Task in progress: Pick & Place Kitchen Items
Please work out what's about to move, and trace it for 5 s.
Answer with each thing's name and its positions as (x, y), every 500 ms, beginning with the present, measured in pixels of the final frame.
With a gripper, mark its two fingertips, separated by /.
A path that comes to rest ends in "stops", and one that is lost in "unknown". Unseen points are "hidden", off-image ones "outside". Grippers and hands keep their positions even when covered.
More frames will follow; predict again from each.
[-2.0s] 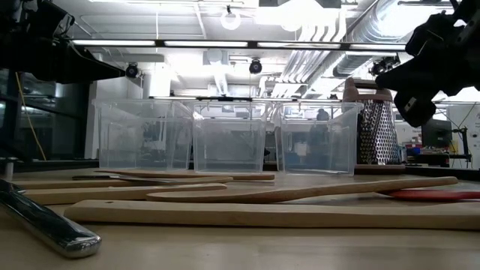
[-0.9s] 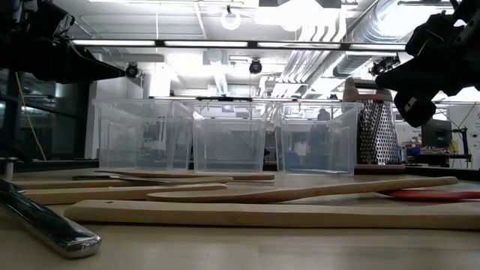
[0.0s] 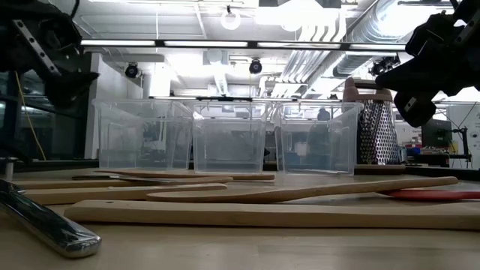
robot's left gripper: (95, 57)/outside (82, 63)/outside (79, 87)/(101, 30) (71, 121)/(116, 75) (107, 104)/(122, 45) (143, 80)/(128, 35) (149, 105)/(103, 94) (146, 135)/(91, 135) (143, 157)/(84, 165) (130, 166)/(83, 170) (118, 174)/(89, 177)

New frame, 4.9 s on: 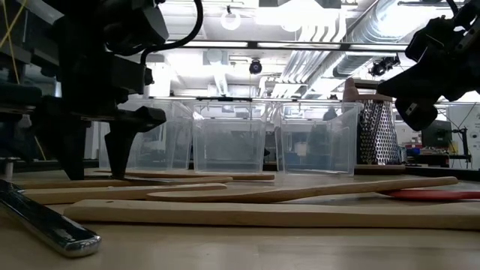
silver table knife: (126, 179) (126, 179) (126, 179) (126, 179) (121, 179) (116, 179) (94, 177) (116, 127) (170, 62) (219, 8) (229, 6)
robot's left gripper: (118, 174)/(85, 177) (127, 180)/(103, 183) (103, 187)/(79, 189) (98, 188)/(72, 189) (83, 192)/(74, 193) (75, 192)/(71, 192) (72, 174)/(68, 173) (105, 117)/(102, 116) (192, 27)/(191, 25) outside outside
robot's right gripper: (378, 90)/(378, 90) (378, 91)/(378, 91) (378, 91)/(378, 91) (378, 91)/(378, 91) (378, 91)/(378, 91) (378, 91)/(378, 91) (378, 91)/(378, 91) (378, 91)/(378, 91) (378, 91)/(378, 91) (378, 87)/(378, 87) (374, 38)/(371, 45)

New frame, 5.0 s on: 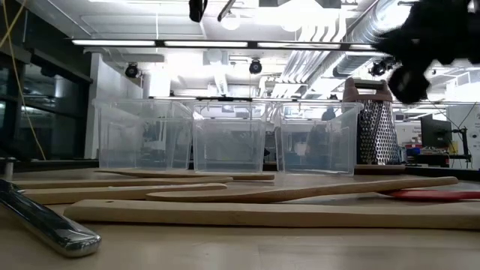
silver table knife: (229, 6) (229, 7) (230, 8) (231, 9) (232, 10) (233, 11) (249, 31) (288, 58) (320, 89) (324, 114) (325, 125)
robot's left gripper: outside outside outside outside outside outside outside outside outside (176, 1)/outside (170, 1)/outside
robot's right gripper: (374, 38)/(371, 45) outside/(306, 25) outside/(240, 11) outside/(228, 9) outside outside (240, 31)/(241, 35) (284, 58)/(285, 60) (314, 97)/(316, 98) (321, 122)/(323, 123) (325, 134)/(327, 135)

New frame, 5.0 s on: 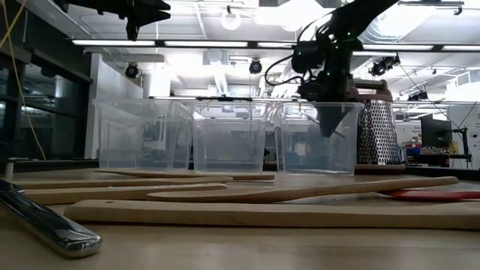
silver table knife: (325, 125) (317, 168) stops
robot's left gripper: (170, 1)/outside (170, 1)/outside (170, 3)/outside (165, 11)/(164, 4) (172, 11)/(170, 2) (136, 28)/(124, 13) (91, 71)/(30, 43) (62, 134)/outside (51, 160)/outside (39, 160)/outside (25, 187)/outside
robot's right gripper: (325, 134)/(327, 135) (325, 135)/(330, 136) (315, 117)/(322, 120) (314, 82)/(320, 88) (318, 42)/(321, 51) (329, 24)/(329, 35) (343, 19)/(341, 32) (346, 16)/(344, 29) stops

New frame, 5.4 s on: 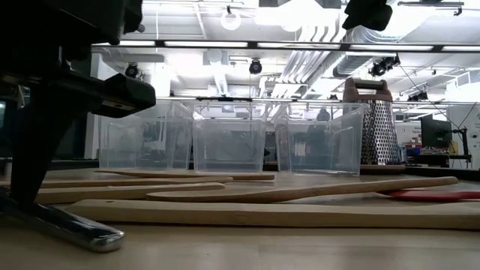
shiny thick-handled table knife: (37, 215) (41, 212) (26, 191) (139, 47) (204, 5) (236, 5) hidden hidden hidden hidden (274, 14)
robot's left gripper: outside outside outside (151, 5)/(148, 3) outside outside outside outside outside outside outside
robot's right gripper: (347, 15)/(345, 28) (347, 14)/(345, 28) (348, 14)/(346, 28) (346, 13)/(344, 26) outside/(329, 11) outside outside outside outside outside outside

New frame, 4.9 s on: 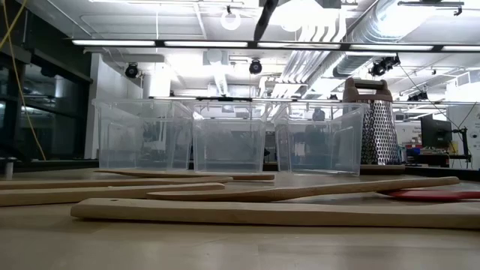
shiny thick-handled table knife: (269, 7) (292, 44) (299, 77) (293, 109) (293, 113) (311, 168) (317, 170) stops
robot's left gripper: outside outside (224, 8)/(227, 5) (209, 26)/(211, 22) (204, 30)/(206, 26) (203, 31)/(205, 28) (195, 40)/(197, 36) (198, 37)/(200, 32) (202, 48)/(202, 44) (205, 86)/(197, 77) (171, 140)/(161, 136)
robot's right gripper: outside (287, 17)/(287, 17) (292, 59)/(292, 59) (288, 88)/(288, 88) (288, 91)/(289, 91) (289, 82)/(295, 84) (303, 45)/(308, 49) (318, 39)/(321, 44) (326, 37)/(329, 42) (336, 30)/(339, 33) (338, 31)/(342, 34)

